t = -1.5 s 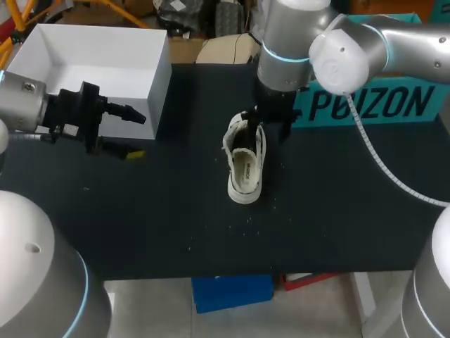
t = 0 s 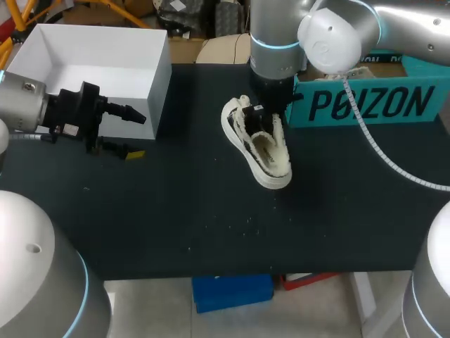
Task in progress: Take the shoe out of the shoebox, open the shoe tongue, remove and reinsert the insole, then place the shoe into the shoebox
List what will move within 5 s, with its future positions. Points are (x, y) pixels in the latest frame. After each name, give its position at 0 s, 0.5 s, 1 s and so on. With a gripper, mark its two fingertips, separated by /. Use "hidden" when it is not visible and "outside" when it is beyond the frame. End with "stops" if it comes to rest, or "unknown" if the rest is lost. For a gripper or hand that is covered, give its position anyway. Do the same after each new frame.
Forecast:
black and white canvas sneaker: (257, 144) (281, 111) (305, 78) (332, 51) (361, 32) (377, 22) (370, 26) (359, 35) (350, 48) (345, 63) (344, 66)
robot's right gripper: (271, 134)/(271, 134) (320, 72)/(320, 72) (319, 54)/(319, 54) (324, 37)/(324, 37) (361, 12)/(361, 12) (372, 8)/(371, 8) (362, 14)/(362, 14) (352, 24)/(352, 24) (345, 39)/(345, 38) (343, 52)/(343, 48) (353, 50)/(350, 37)

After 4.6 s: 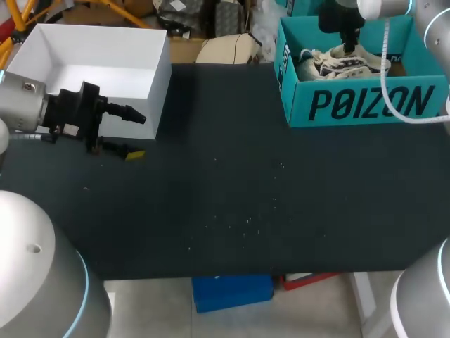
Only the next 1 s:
robot's right gripper: (346, 54)/(344, 48) (355, 46)/(353, 36) (353, 36)/(352, 25)

